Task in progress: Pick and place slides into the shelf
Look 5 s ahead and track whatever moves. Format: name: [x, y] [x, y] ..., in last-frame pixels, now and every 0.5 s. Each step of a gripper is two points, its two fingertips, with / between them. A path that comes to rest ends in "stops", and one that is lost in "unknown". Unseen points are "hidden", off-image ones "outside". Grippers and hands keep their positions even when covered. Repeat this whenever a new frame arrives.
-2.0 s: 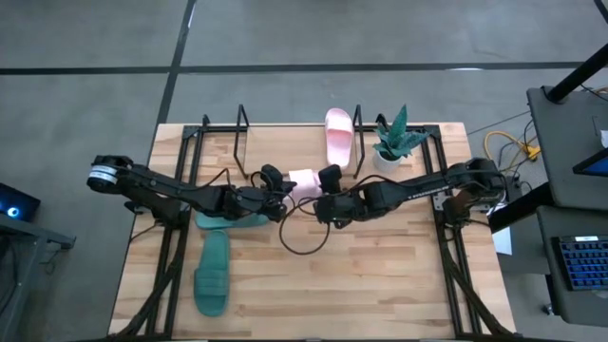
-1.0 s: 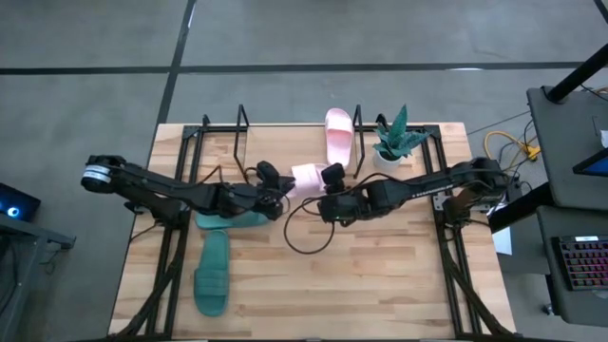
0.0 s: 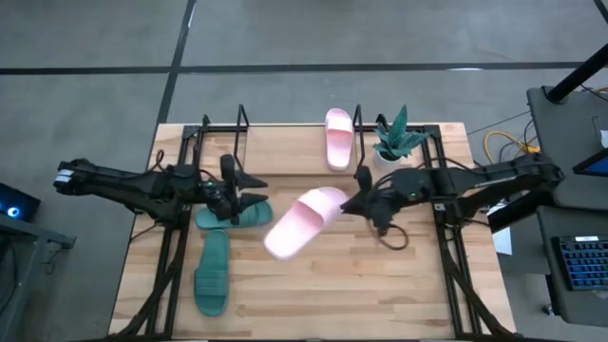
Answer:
pink slide sandal: [306, 221] [312, 228] [310, 223] [315, 225] [308, 218] [307, 209] [301, 189] [296, 180] [300, 181] stops
robot's left gripper: [266, 184]/[267, 195] [276, 201]/[277, 211] [287, 215]/[287, 224] [293, 219]/[293, 228] [303, 220]/[303, 228] [303, 220]/[303, 225] [301, 202]/[302, 204] [296, 191]/[296, 193] [304, 190]/[304, 192] stops
robot's right gripper: [340, 209]/[339, 209] [343, 212]/[343, 212] [341, 209]/[341, 209] [340, 205]/[340, 204] [340, 204]/[340, 204] [340, 205]/[340, 205] [339, 188]/[338, 185] [338, 175]/[340, 163] [323, 174]/[323, 162] [310, 173]/[310, 163] [313, 165]/[313, 159]

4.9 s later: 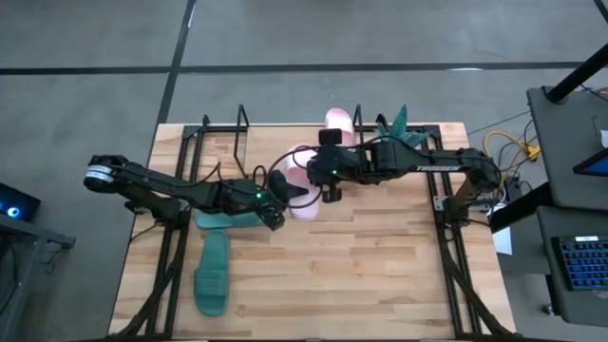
pink slide sandal: [303, 181] [305, 176] [307, 161] [309, 146] [311, 139] [312, 140] [311, 144] stops
robot's left gripper: [306, 190]/[306, 192] [306, 186]/[306, 194] [291, 189]/[289, 204] [265, 181]/[266, 199] [262, 181]/[263, 200] [262, 179]/[264, 198] [263, 180]/[265, 198] [263, 181]/[265, 199] [264, 181]/[265, 199] [264, 181]/[266, 199] [260, 176]/[264, 193]
robot's right gripper: [313, 166]/[313, 158] [316, 156]/[316, 156] [317, 143]/[317, 142] [315, 128]/[315, 128] [317, 125]/[317, 125] [318, 127]/[318, 127] [315, 131]/[315, 131] [317, 131]/[317, 131] [319, 135]/[318, 131] [321, 137]/[321, 126] [315, 159]/[315, 150]

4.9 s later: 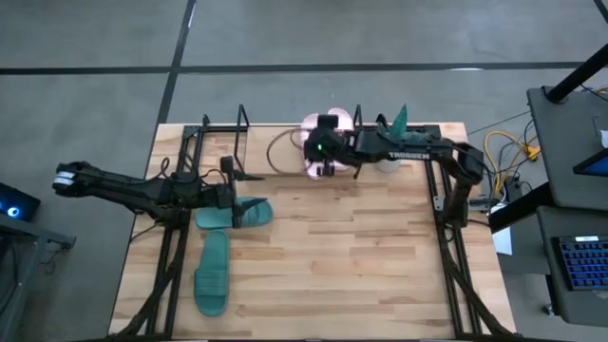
robot's right gripper: [314, 146]/[315, 136] [322, 180]/[321, 174] [323, 186]/[321, 177] [321, 184]/[318, 175] [321, 179]/[319, 171] [319, 176]/[319, 174] [316, 167]/[316, 166] [317, 170]/[317, 169] [317, 167]/[317, 166] [319, 168]/[319, 166] [319, 175]/[319, 163]

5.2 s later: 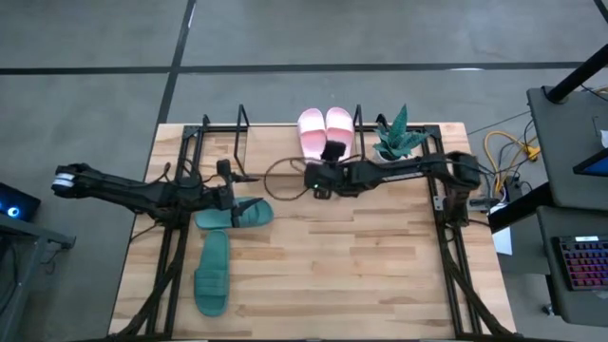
robot's left gripper: [259, 178]/[262, 195] [272, 169]/[274, 176] [289, 145]/[289, 145] [291, 131]/[291, 131] [297, 132]/[297, 132] [301, 131]/[301, 131] [298, 131]/[298, 133] [291, 154]/[291, 158] [271, 193]/[270, 197] [238, 219]/[238, 223] [234, 214]/[233, 218]
robot's right gripper: [317, 169]/[320, 157] [323, 161]/[327, 153] [332, 173]/[335, 167] stops

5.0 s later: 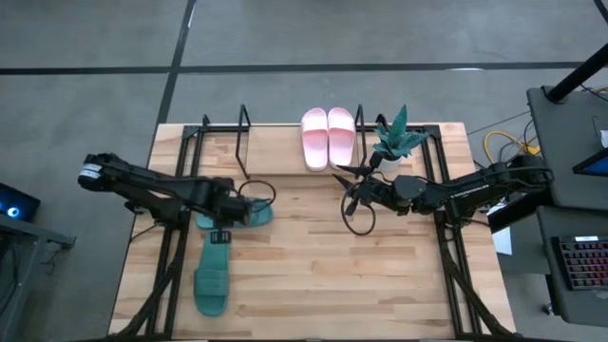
teal slide sandal: [235, 214] [235, 214] [235, 214] [237, 214] [240, 214] [243, 212] [249, 210] [256, 210] [260, 208] [266, 204] [275, 191]
robot's left gripper: [234, 214]/[233, 218] [233, 203]/[235, 206] [228, 213]/[232, 217] [233, 215]/[242, 220] [241, 215]/[250, 220] [249, 216]/[252, 219] [258, 220]/[258, 220] [261, 217]/[261, 217] [264, 215]/[264, 215] [264, 217]/[264, 217] [267, 210]/[267, 211]
robot's right gripper: [333, 173]/[336, 166] [333, 173]/[336, 166] [333, 173]/[336, 167] [333, 174]/[336, 167] [333, 174]/[336, 167] [333, 174]/[336, 167] [328, 186]/[330, 179] [323, 233]/[322, 227] [303, 224]/[300, 222] [298, 221]/[295, 220] [298, 221]/[297, 221]

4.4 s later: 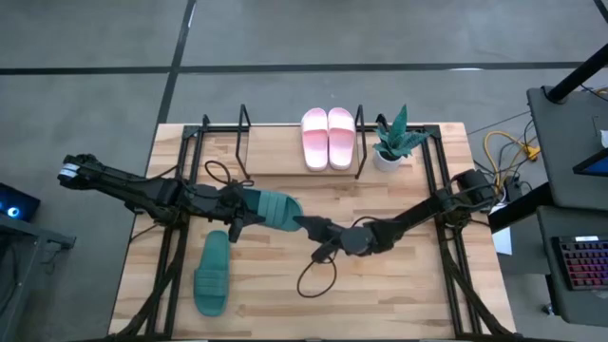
teal slide sandal: [264, 207] [273, 194] [282, 180] [289, 169] [290, 171] [290, 174] [292, 174] [291, 178] [295, 203] stops
robot's left gripper: [264, 217]/[264, 217] [266, 214]/[266, 214] [267, 189]/[268, 201] [250, 172]/[253, 187] [265, 173]/[268, 184] [271, 167]/[273, 176] [275, 164]/[276, 169] [273, 165]/[274, 169] [279, 190]/[279, 193] [281, 187]/[281, 189] [281, 186]/[281, 188]
robot's right gripper: [298, 219]/[294, 218] [298, 221]/[297, 221] [305, 210]/[304, 210] [315, 197]/[315, 196] [318, 196]/[318, 195] [316, 200]/[317, 199] [316, 202]/[316, 200] [324, 208]/[328, 199] [336, 233]/[338, 222] [319, 227]/[322, 215] [311, 227]/[312, 216]

